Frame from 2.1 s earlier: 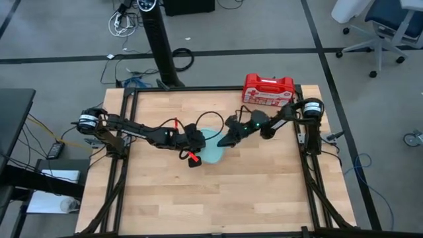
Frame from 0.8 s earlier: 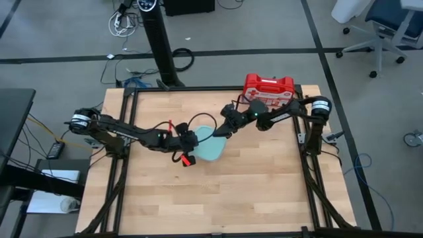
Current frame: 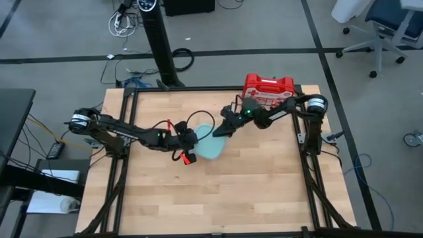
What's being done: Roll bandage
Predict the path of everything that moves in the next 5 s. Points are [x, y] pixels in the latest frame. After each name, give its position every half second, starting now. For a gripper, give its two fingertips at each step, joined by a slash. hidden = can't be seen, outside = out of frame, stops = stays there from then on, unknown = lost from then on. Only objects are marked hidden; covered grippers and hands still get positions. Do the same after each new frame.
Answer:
teal square lidded container: [209, 141] [204, 148] stops
robot's left gripper: [198, 142]/[198, 142] [198, 142]/[198, 142] [198, 143]/[198, 143] [194, 142]/[194, 142] [187, 159]/[187, 159] [177, 163]/[177, 163] [166, 163]/[166, 163] [160, 159]/[160, 159] [160, 158]/[160, 158] [160, 160]/[160, 160] [164, 183]/[164, 183]
robot's right gripper: [213, 136]/[213, 138] [215, 136]/[213, 139] [223, 153]/[221, 154] [230, 167]/[227, 166] [223, 165]/[221, 164] [227, 162]/[223, 160] [233, 168]/[228, 164] [248, 166]/[242, 161] [253, 165]/[248, 160] [261, 168]/[255, 163] [266, 175]/[259, 170]

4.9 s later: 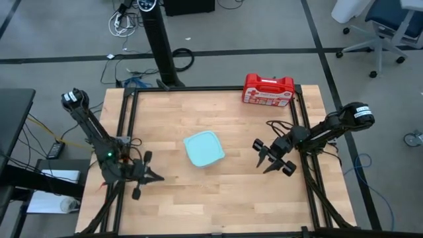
robot's left gripper: [164, 177]/[164, 177] [160, 188]/[160, 188] [168, 178]/[168, 178] [168, 176]/[168, 176] [168, 176]/[168, 176] [164, 173]/[164, 173] [163, 171]/[163, 171] [162, 170]/[162, 170] [158, 167]/[158, 167] [159, 164]/[159, 164] [162, 155]/[162, 155]
robot's right gripper: [263, 172]/[256, 167] [266, 176]/[259, 171] [266, 176]/[259, 171] [266, 175]/[259, 170] [264, 178]/[259, 174] [268, 179]/[264, 175] [266, 178]/[261, 173] [274, 171]/[268, 165] [298, 164]/[294, 156] [282, 170]/[276, 165] [279, 167]/[274, 161]

